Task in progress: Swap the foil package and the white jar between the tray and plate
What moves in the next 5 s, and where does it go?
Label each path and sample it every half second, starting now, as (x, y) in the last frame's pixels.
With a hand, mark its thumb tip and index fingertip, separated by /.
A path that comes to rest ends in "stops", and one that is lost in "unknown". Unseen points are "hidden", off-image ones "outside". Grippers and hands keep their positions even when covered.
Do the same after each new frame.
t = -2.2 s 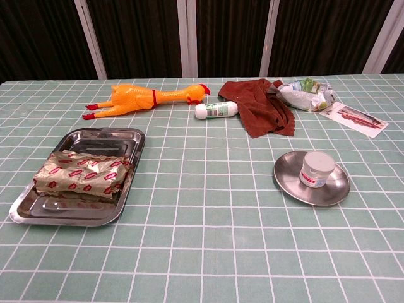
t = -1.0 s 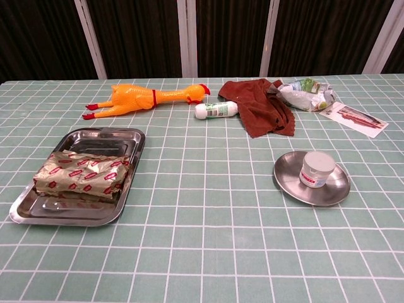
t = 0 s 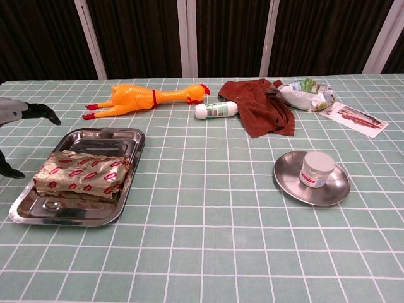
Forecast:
gold foil package with red logos: (82, 175) (82, 175) (83, 172) (98, 153) (138, 125) (187, 125) (199, 138) stops
left robot hand: (23, 176)/(60, 123) (61, 190)/(92, 141) (80, 188)/(106, 147) (101, 164)/(119, 129) (141, 135)/(156, 101) (188, 134)/(202, 103) (203, 152)/(216, 122) (203, 137)/(219, 105) (187, 115)/(202, 81) (167, 94)/(181, 57) (139, 81)/(154, 43)
right robot hand: outside outside outside outside outside outside outside outside outside (340, 164)/(321, 115) (327, 174)/(310, 133)

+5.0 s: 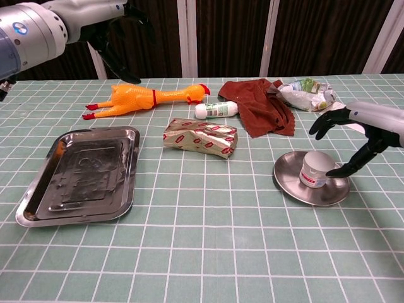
small white jar: (317, 169) (317, 169) (317, 169) (314, 172) (283, 162) (240, 180) (218, 186) stops
left robot hand: (139, 81)/(154, 43) (126, 77)/(141, 38) (121, 76)/(138, 37) (116, 73)/(131, 34) (112, 75)/(127, 37) (108, 75)/(124, 37) (99, 73)/(116, 35) (124, 100)/(146, 59) (154, 150)/(185, 108) (171, 180)/(202, 138) (195, 199)/(225, 157)
right robot hand: (327, 174)/(310, 133) (326, 182)/(309, 143) (319, 181)/(306, 148) (313, 179)/(308, 153) (282, 170)/(277, 141) (237, 189)/(230, 158) (213, 198)/(204, 162) (258, 185)/(238, 119) (377, 129)/(358, 58) (399, 127)/(380, 56) (401, 124)/(384, 53)

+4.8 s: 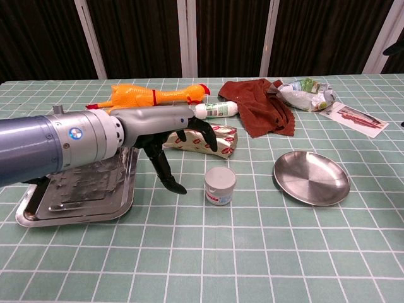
small white jar: (220, 186) (220, 186) (218, 186) (210, 191) (208, 186) (176, 145) (96, 106) (38, 122) (34, 151) (53, 165) (67, 168)
left robot hand: (185, 193)/(215, 150) (209, 210)/(239, 167) (218, 211)/(247, 172) (210, 210)/(236, 175) (212, 201)/(233, 170) (181, 160)/(203, 129) (99, 121)/(126, 90) (41, 136)/(69, 107) (36, 165)/(63, 136) (54, 161)/(77, 129) (65, 120)/(87, 80)
right robot hand: (401, 124)/(384, 53) outside outside outside outside outside (390, 136)/(376, 72) (382, 144)/(368, 82) (388, 146)/(374, 83) (376, 146)/(362, 85) (335, 147)/(318, 89)

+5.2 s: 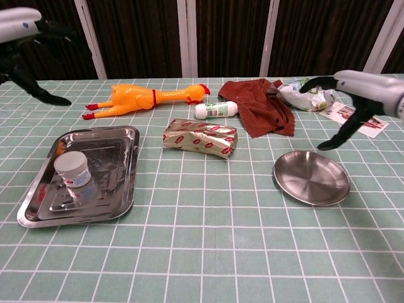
gold foil package with red logos: (201, 138) (201, 138) (201, 138) (200, 138) (203, 136) (227, 123) (270, 103) (328, 128) (335, 158) (321, 174) (321, 174)
left robot hand: (69, 104)/(90, 60) (17, 49)/(32, 6) outside outside outside outside outside outside outside outside outside
right robot hand: (319, 148)/(300, 91) (232, 172)/(223, 121) (206, 154)/(205, 107) (205, 151)/(206, 115) (208, 150)/(212, 124) (230, 135)/(238, 113) (276, 116)/(284, 90) (335, 140)/(341, 114) (343, 172)/(347, 146) (333, 192)/(317, 152) outside

